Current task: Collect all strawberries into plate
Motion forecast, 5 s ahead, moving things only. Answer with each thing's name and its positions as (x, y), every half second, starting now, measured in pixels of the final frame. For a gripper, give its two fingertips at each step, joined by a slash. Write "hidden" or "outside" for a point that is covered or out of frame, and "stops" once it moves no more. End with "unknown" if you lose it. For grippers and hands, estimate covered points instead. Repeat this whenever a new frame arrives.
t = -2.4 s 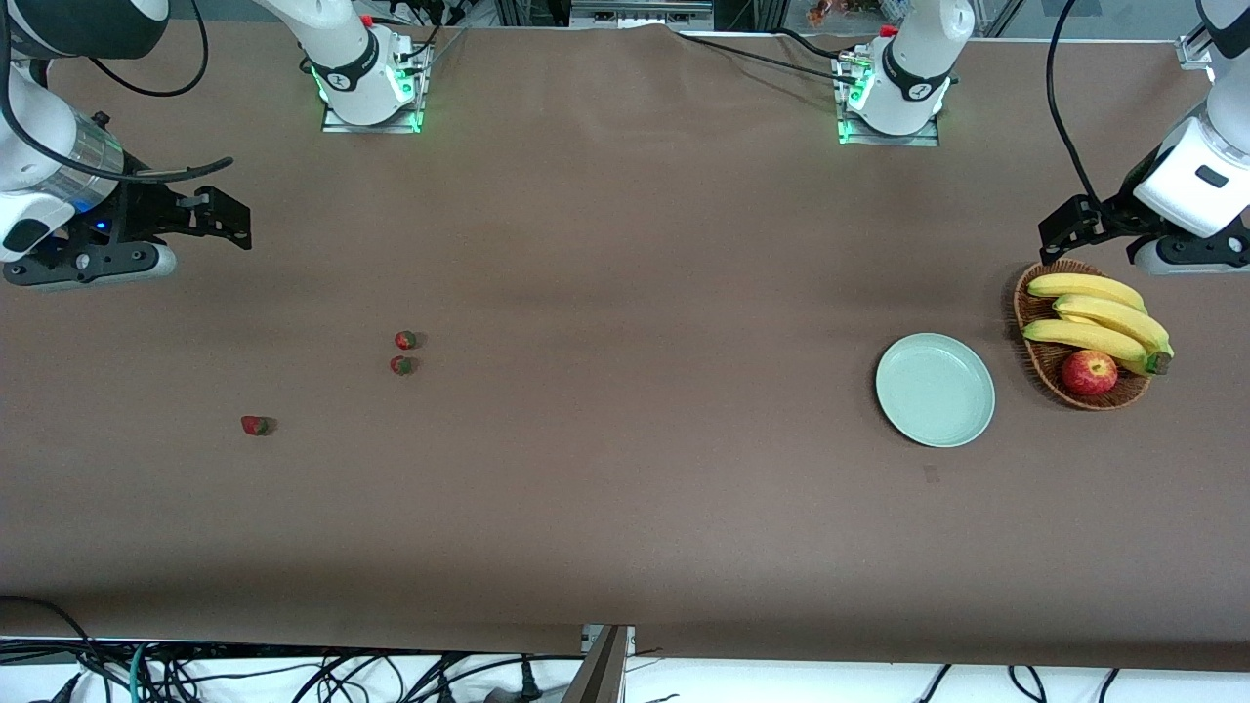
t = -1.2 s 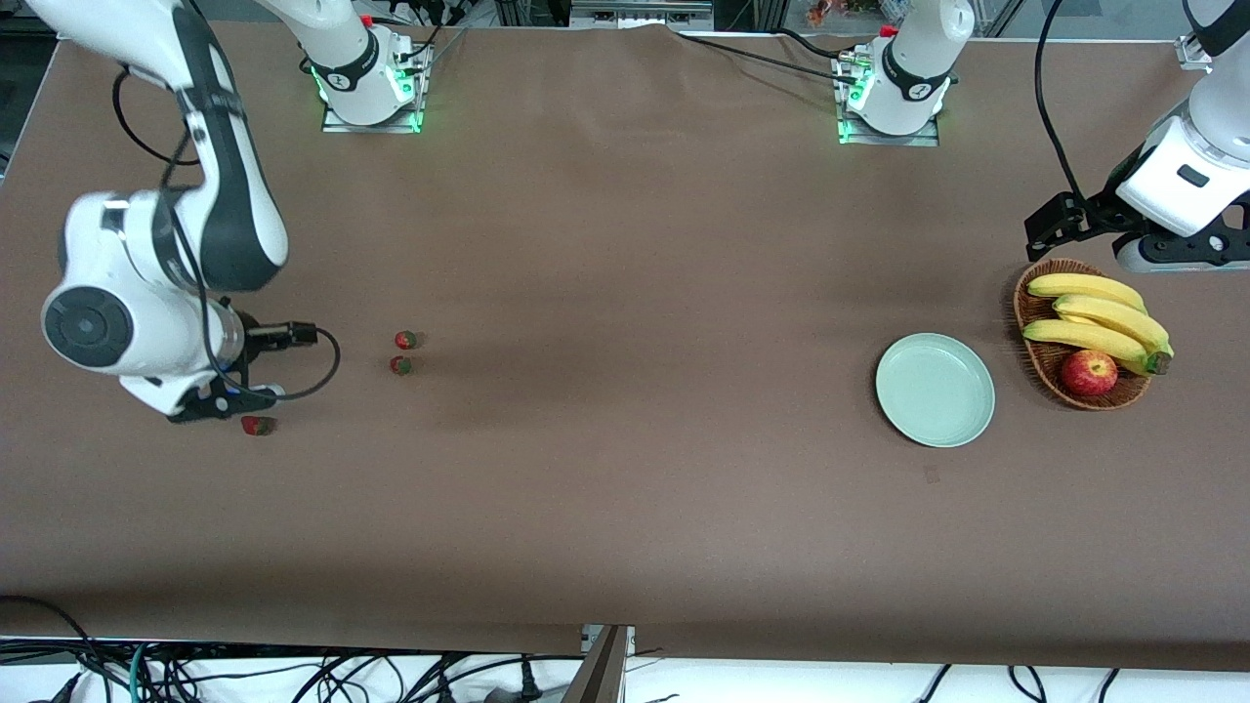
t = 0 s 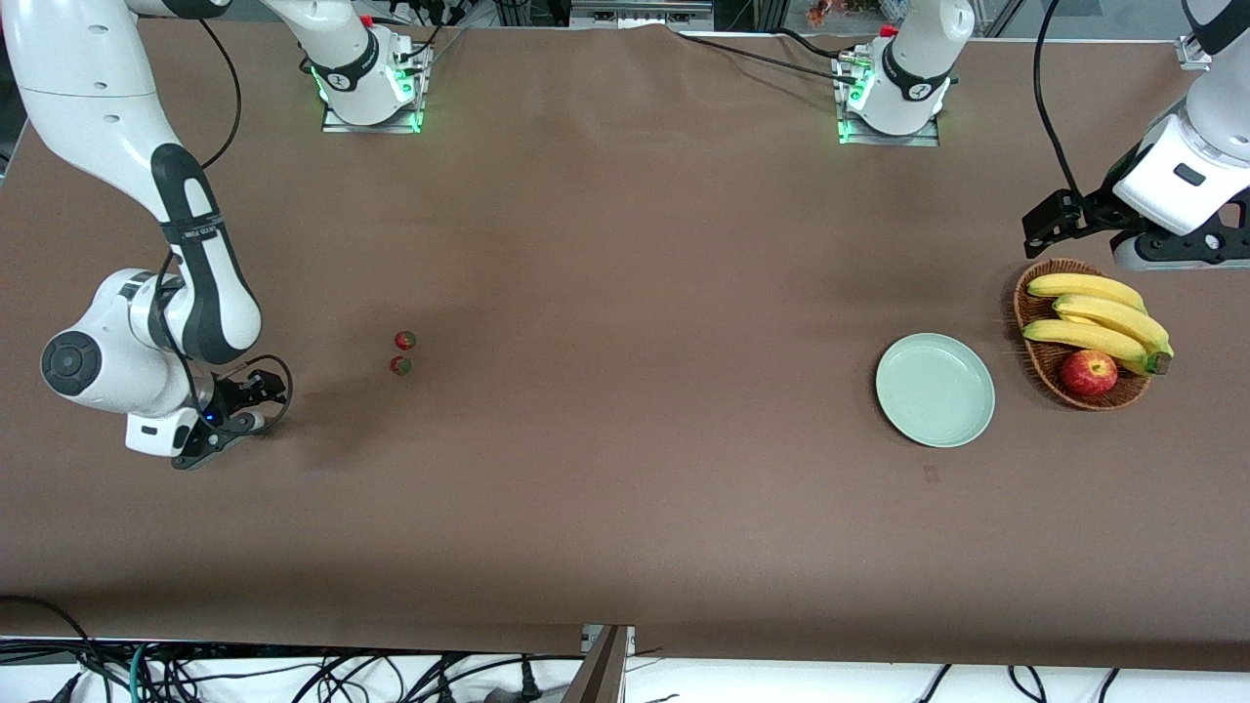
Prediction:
robot's left gripper: (1029, 250)/(1107, 248) (1029, 250)/(1108, 248) (1027, 242)/(1104, 240) (1027, 241)/(1104, 238) (1027, 241)/(1104, 238) (1027, 241)/(1105, 238) (1027, 240)/(1104, 238) (975, 241)/(1048, 244) (860, 285)/(921, 286) (773, 309)/(824, 313) (747, 313)/(788, 318)
robot's right gripper: (234, 425)/(277, 399) (239, 431)/(273, 403) (258, 427)/(272, 416) (351, 423)/(368, 414) (541, 373)/(560, 372) (690, 328)/(707, 331) (694, 332)/(726, 341) (535, 371)/(589, 377) (387, 383)/(440, 378) (378, 363)/(416, 359) (394, 373)/(412, 371)

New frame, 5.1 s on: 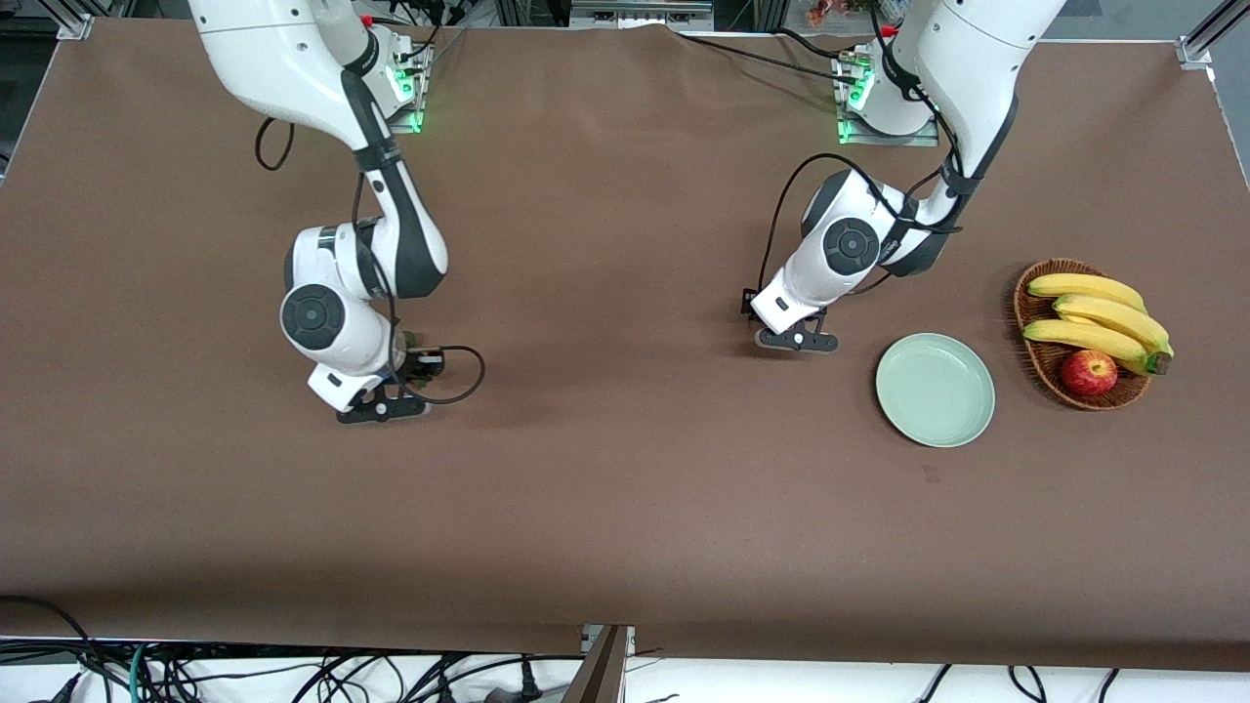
red strawberry: hidden (406, 340) hidden hidden hidden (406, 340) (406, 340) (417, 346) (488, 356) (648, 353) (758, 339)
robot's left gripper: (749, 314)/(783, 318) (768, 304)/(789, 307) (876, 331)/(899, 339) (912, 373)/(929, 387) (895, 366)/(933, 402) (791, 351)/(833, 389) (764, 357)/(800, 392) (778, 368)/(800, 388) (830, 357)/(846, 370) (933, 373)/(949, 387) (930, 376)/(954, 401)
robot's right gripper: (405, 378)/(423, 375) (547, 359)/(566, 361) (705, 348)/(722, 352) (669, 347)/(714, 364) (439, 370)/(492, 368) (377, 350)/(424, 345) (391, 336)/(411, 334) (396, 341)/(413, 339) (479, 349)/(497, 349) (676, 348)/(692, 353) (730, 330)/(762, 344)

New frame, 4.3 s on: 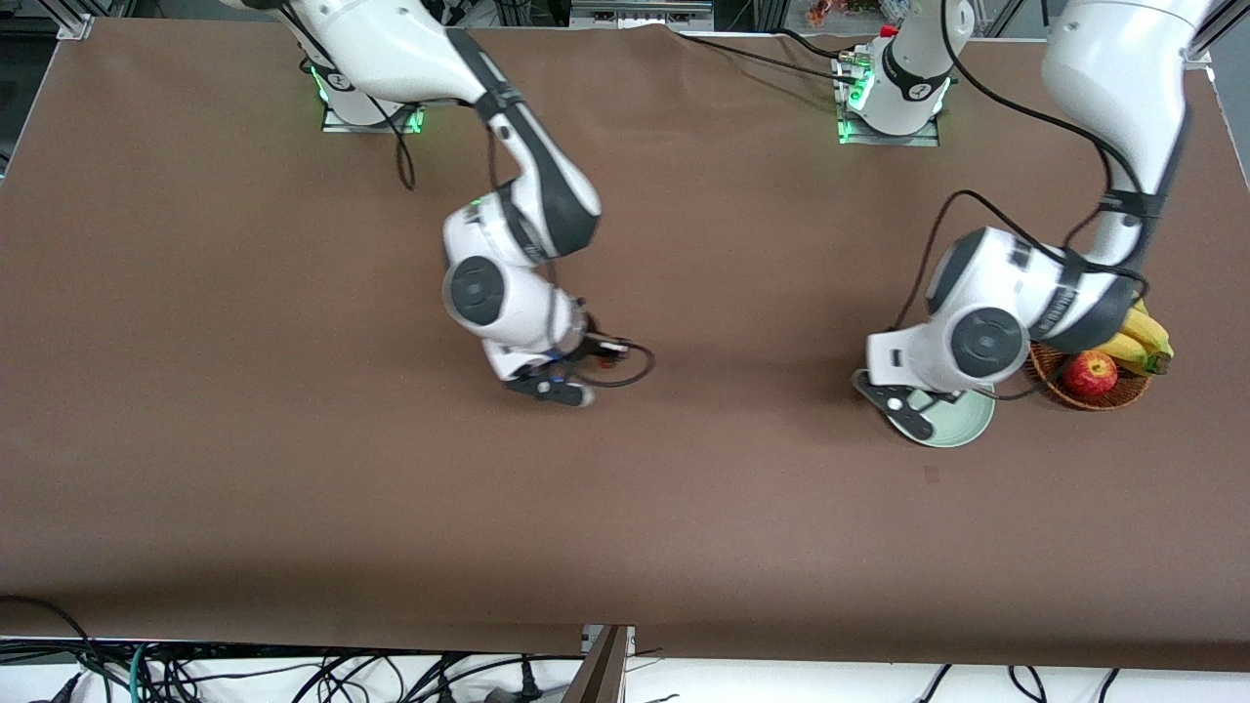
red strawberry: (607, 357) (725, 343) (773, 332) hidden hidden hidden hidden hidden hidden (914, 361) (914, 361)
robot's left gripper: (900, 363)/(916, 376) (939, 378)/(956, 395) (899, 357)/(939, 395) (807, 329)/(858, 349) (751, 318)/(800, 327) (761, 324)/(791, 330) (804, 329)/(823, 332) (902, 348)/(922, 356) (910, 358)/(944, 377) (951, 338)/(1013, 366) (1024, 318)/(1106, 345)
robot's right gripper: (603, 351)/(620, 355) (744, 328)/(766, 336) (630, 349)/(679, 366) (413, 325)/(474, 332) (226, 214)/(296, 214) (183, 207)/(259, 208) (179, 214)/(256, 216) (190, 218)/(264, 218) (185, 227)/(256, 228) (162, 243)/(231, 240) (161, 238)/(231, 233)

